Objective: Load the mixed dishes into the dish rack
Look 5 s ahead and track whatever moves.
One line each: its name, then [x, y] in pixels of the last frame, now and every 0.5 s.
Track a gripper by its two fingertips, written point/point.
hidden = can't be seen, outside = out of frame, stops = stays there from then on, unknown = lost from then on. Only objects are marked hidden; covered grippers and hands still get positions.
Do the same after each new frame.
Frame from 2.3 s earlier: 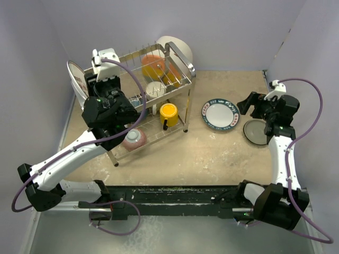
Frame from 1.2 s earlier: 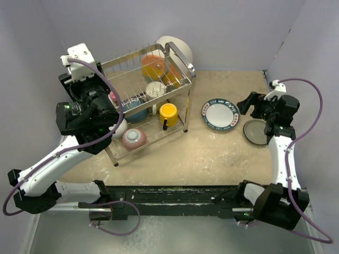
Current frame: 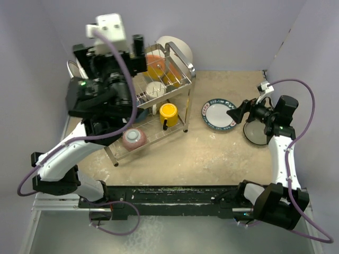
white plate with green lettered rim: [220, 114] [220, 114] [220, 114] [220, 114] [220, 114] [220, 114] [220, 114] [219, 113] [225, 112] [224, 112] [219, 122]
robot's left gripper: [96, 46]/[131, 41] [180, 74]/[201, 97] [194, 129]/[205, 149] [190, 144]/[201, 159] [191, 146]/[201, 159] [191, 146]/[202, 158] [191, 146]/[201, 159] [190, 146]/[201, 159] [190, 146]/[201, 157] [188, 145]/[199, 154] [183, 144]/[195, 151]
robot's right gripper: [228, 111]/[241, 105] [226, 114]/[238, 106] [226, 114]/[237, 104] [232, 105]/[247, 104] [233, 111]/[245, 115] [233, 112]/[242, 117] [234, 116]/[237, 118] [236, 116]/[236, 116] [241, 113]/[241, 113] [240, 109]/[241, 109] [237, 117]/[237, 117]

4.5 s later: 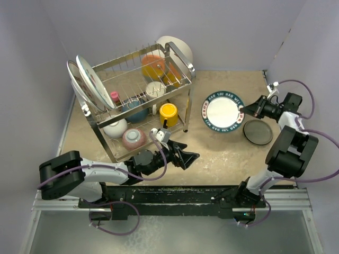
white plate with green lettered rim: [224, 112] [219, 122] [213, 130] [213, 131] [213, 132] [210, 138] [206, 144] [204, 148] [203, 149] [203, 151] [206, 152]
robot's left gripper: [188, 145]/[199, 154] [183, 144]/[195, 151] [182, 142]/[195, 148] [189, 136]/[202, 140] [196, 135]/[201, 136] [198, 135]/[198, 135] [193, 144]/[193, 144] [191, 152]/[191, 152] [190, 153]/[190, 153] [191, 155]/[191, 155] [193, 157]/[193, 157]
robot's right gripper: [240, 109]/[241, 109] [236, 117]/[236, 117] [230, 125]/[230, 125] [230, 125]/[230, 125] [230, 126]/[230, 126] [230, 125]/[231, 124] [232, 127]/[236, 121] [238, 132]/[246, 113] [228, 159]/[226, 138] [224, 169]/[221, 153] [222, 163]/[221, 155]

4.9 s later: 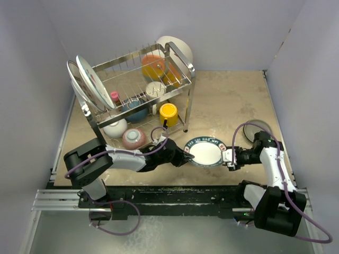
white plate with green lettered rim: [206, 152] [206, 153] [207, 150] [210, 144] [217, 129] [226, 108] [228, 81] [221, 35] [176, 34] [147, 49] [123, 62]
robot's left gripper: [193, 157]/[193, 157] [193, 157]/[193, 156] [194, 155]/[198, 146] [191, 153]/[198, 142] [178, 158]/[190, 154] [178, 157]/[190, 160] [180, 158]/[192, 162] [182, 158]/[194, 162] [183, 157]/[195, 160] [183, 155]/[196, 158] [182, 155]/[195, 157]
robot's right gripper: [222, 164]/[221, 154] [221, 161]/[221, 158] [221, 160]/[221, 159] [226, 149]/[226, 148] [231, 137]/[231, 136] [235, 121]/[236, 120] [238, 99]/[239, 98] [235, 48]/[236, 47] [195, 37]/[195, 37] [160, 47]/[160, 47] [132, 61]/[133, 61]

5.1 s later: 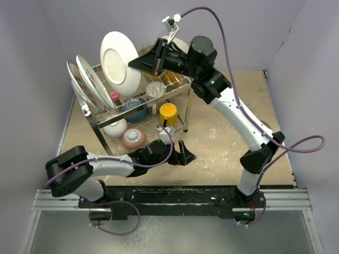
white plate with green lettered rim: [121, 63] [115, 69] [111, 74] [109, 75] [103, 78] stops
robot's left gripper: [182, 155]/[195, 157] [182, 155]/[195, 156] [181, 155]/[194, 156] [181, 155]/[194, 156] [180, 155]/[193, 157] [179, 156]/[192, 157] [178, 156]/[191, 158] [177, 156]/[189, 159] [178, 155]/[189, 159] stops
robot's right gripper: [129, 62]/[129, 62] [120, 69]/[120, 69] [114, 76]/[116, 76] [109, 81]/[111, 78] [100, 88]/[102, 85] [100, 96]/[110, 82] [124, 112]/[124, 81] [182, 130]/[179, 102] [208, 138]/[213, 117] [221, 133]/[236, 121] [237, 140]/[251, 130]

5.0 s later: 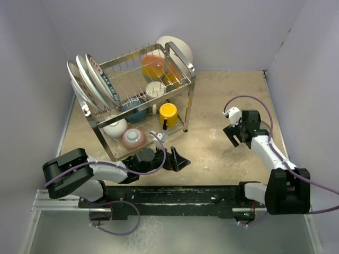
small grey plate: [258, 132] [258, 132] [258, 132] [256, 132] [245, 133] [229, 136] [220, 140] [216, 145] [211, 150] stops
small blue patterned plate: hidden hidden hidden hidden [238, 135] [232, 134] [226, 133] [221, 134] [214, 136] stops
robot's left gripper: [178, 158]/[189, 162] [178, 159]/[189, 163] [181, 158]/[193, 162] [182, 158]/[193, 162] [183, 160]/[194, 163] [184, 160]/[195, 162] [188, 160]/[198, 157] [196, 157]/[204, 149] [199, 157]/[205, 149] [203, 154]/[205, 151] [204, 152]/[205, 151]
robot's right gripper: [236, 140]/[250, 130] [245, 140]/[257, 132] [248, 141]/[253, 137] [245, 139]/[246, 138] [234, 142]/[234, 141] [222, 146]/[222, 145] [219, 153]/[219, 152] [218, 156]/[218, 156] [217, 160]/[217, 159] [217, 163]/[217, 163] [217, 164]/[217, 163]

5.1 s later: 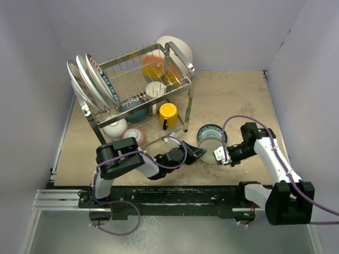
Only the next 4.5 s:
small grey plate: [211, 150] [206, 156] [202, 154] [202, 156] [203, 156] [206, 152] [211, 141] [220, 116] [228, 77] [190, 51]
robot's left gripper: [204, 152]/[205, 151] [196, 157]/[198, 156] [193, 157]/[194, 155] [193, 158]/[194, 156] [193, 156]/[194, 153] [192, 160]/[195, 148] [184, 159]/[193, 153] [181, 156]/[192, 158] [178, 156]/[190, 160] [178, 156]/[189, 160]
robot's right gripper: [217, 164]/[217, 162] [219, 166]/[214, 147] [219, 171]/[212, 153] [214, 163]/[212, 156] [213, 161]/[213, 160] [216, 158]/[216, 157] [221, 153]/[221, 152] [228, 129]/[228, 129] [239, 88]/[239, 87] [205, 55]/[205, 54]

